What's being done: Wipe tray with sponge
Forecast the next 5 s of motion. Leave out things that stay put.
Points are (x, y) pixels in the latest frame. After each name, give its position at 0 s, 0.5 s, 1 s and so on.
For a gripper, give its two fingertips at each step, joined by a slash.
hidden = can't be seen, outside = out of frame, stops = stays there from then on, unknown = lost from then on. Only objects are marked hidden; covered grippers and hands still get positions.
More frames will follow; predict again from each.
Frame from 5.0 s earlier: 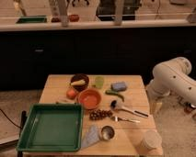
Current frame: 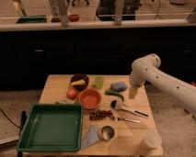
robot's right gripper: (131, 99)/(130, 81) (128, 97)/(127, 79) (126, 96)/(125, 79) (128, 96)/(127, 79) (126, 95)/(124, 78) (126, 96)/(123, 79) (126, 95)/(123, 79) (127, 97)/(123, 81) (127, 95)/(122, 79) (126, 94)/(121, 79) (125, 94)/(118, 79)

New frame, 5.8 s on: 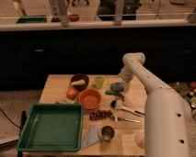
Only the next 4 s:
blue sponge: (119, 86) (118, 87) (117, 87) (116, 88) (115, 88) (114, 88) (113, 89) (112, 89) (112, 89)
robot's right gripper: (125, 94)/(118, 80) (125, 94)/(117, 81) (125, 94)/(117, 82) (125, 94)/(119, 85) (122, 90)/(121, 88) (122, 88)/(121, 87) (121, 87)/(120, 86) (120, 87)/(119, 86) (117, 89)/(117, 88)

